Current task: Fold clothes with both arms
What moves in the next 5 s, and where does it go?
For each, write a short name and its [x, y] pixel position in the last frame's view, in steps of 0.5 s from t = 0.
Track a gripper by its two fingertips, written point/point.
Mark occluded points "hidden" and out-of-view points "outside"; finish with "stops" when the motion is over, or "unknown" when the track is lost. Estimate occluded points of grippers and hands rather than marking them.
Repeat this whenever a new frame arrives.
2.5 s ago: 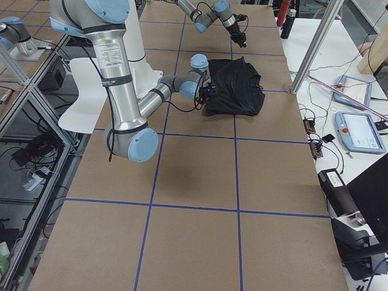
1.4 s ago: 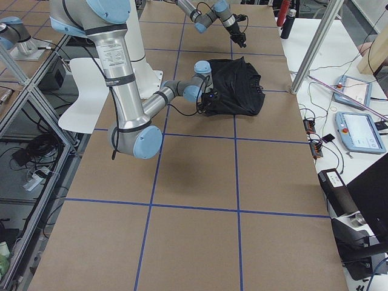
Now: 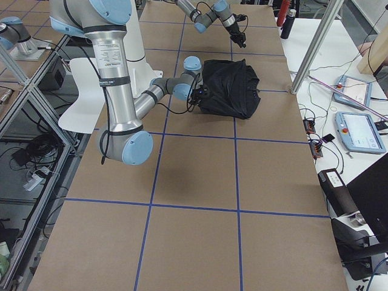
black garment: [229, 89] [216, 91] [204, 93] stops
robot's left gripper: [241, 47]/[245, 47] [239, 47]/[242, 47] [234, 47]/[237, 47] [224, 52]/[227, 52] [211, 58]/[216, 58] [206, 62]/[210, 63] [201, 62]/[206, 63] [198, 62]/[202, 64] [198, 63]/[202, 65] [200, 64]/[203, 66] [205, 62]/[205, 62]
robot's right gripper: [199, 106]/[199, 106] [168, 94]/[168, 95] [157, 87]/[152, 90] [176, 81]/[164, 89] [199, 79]/[188, 88] [205, 78]/[195, 88] stops

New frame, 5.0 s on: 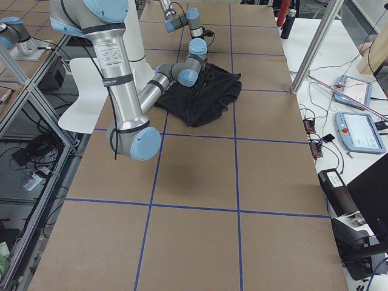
black garment: [201, 94] [212, 87] [225, 84] [232, 82] stops
robot's left gripper: [203, 63]/[203, 63] [228, 53]/[228, 53] [249, 56]/[250, 56] [262, 59]/[262, 59] [252, 50]/[256, 51] [237, 37]/[240, 38] [232, 33]/[234, 33] stops
robot's right gripper: [204, 79]/[193, 89] [203, 79]/[193, 89] [206, 78]/[196, 89] [212, 77]/[202, 88] [212, 74]/[204, 84] [201, 74]/[199, 82] [198, 77]/[201, 82] [201, 79]/[204, 82] [199, 80]/[202, 83] [200, 83]/[200, 83] [201, 83]/[201, 83]

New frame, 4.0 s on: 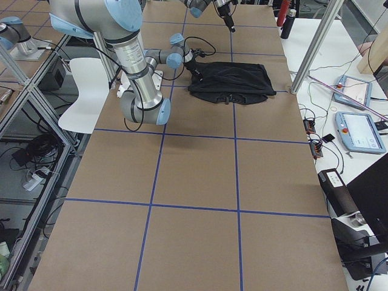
robot's right gripper: [199, 80]/[202, 83] [200, 83]/[200, 83] [201, 83]/[201, 83] [199, 91]/[199, 91] [199, 92]/[199, 93] [198, 86]/[199, 93] [198, 83]/[193, 91] [196, 87]/[189, 94] [198, 89]/[192, 96] [198, 90]/[193, 96] [197, 91]/[196, 93]

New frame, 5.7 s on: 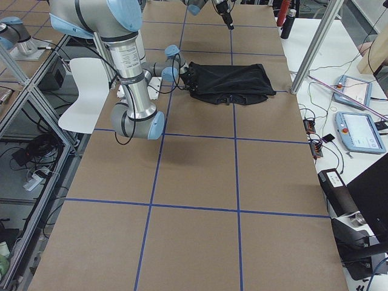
robot's right gripper: [197, 90]/[196, 91] [196, 89]/[195, 89] [200, 89]/[198, 92] [202, 89]/[197, 95] [202, 92]/[197, 98] [202, 94]/[197, 99] [201, 95]/[199, 97] [200, 96]/[200, 96] [199, 94]/[199, 94] [198, 94]/[198, 94] [201, 94]/[198, 98]

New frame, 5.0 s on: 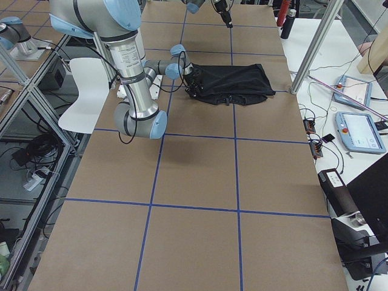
robot's left gripper: [229, 28]/[231, 28] [229, 28]/[231, 28] [229, 28]/[231, 28] [229, 28]/[231, 28] [229, 28]/[231, 28] [228, 28]/[231, 28] [219, 41]/[225, 39] [199, 59]/[204, 58] [189, 65]/[194, 64] [185, 67]/[190, 67] [182, 69]/[187, 68]
robot's right gripper: [201, 94]/[198, 97] [202, 94]/[197, 100] [202, 96]/[197, 100] [201, 97]/[198, 100] [200, 98]/[199, 98] [199, 95]/[199, 95] [196, 95]/[196, 95] [194, 96]/[194, 96] stops

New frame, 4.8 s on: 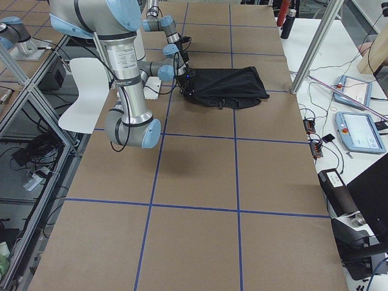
black garment: [225, 87] [225, 87] [224, 87] [218, 85] [209, 84] [205, 84] [203, 85] [204, 86] [205, 86] [207, 87] [209, 87]
robot's left gripper: [183, 68]/[188, 68] [182, 69]/[186, 69] [185, 69]/[185, 69] [179, 60]/[179, 60] [174, 52]/[174, 52] [173, 49]/[173, 48] [173, 47]/[173, 47] [173, 45]/[173, 44] [176, 44]/[177, 44] [188, 47]/[188, 47] [200, 52]/[200, 52]
robot's right gripper: [193, 96]/[192, 97] [193, 96]/[192, 97] [193, 96]/[192, 97] [190, 93]/[190, 93] [178, 82]/[178, 82] [171, 78]/[171, 79] [171, 78]/[171, 79] [172, 78]/[171, 78] [183, 77]/[182, 77] [196, 79]/[196, 79] [205, 84]/[205, 84]

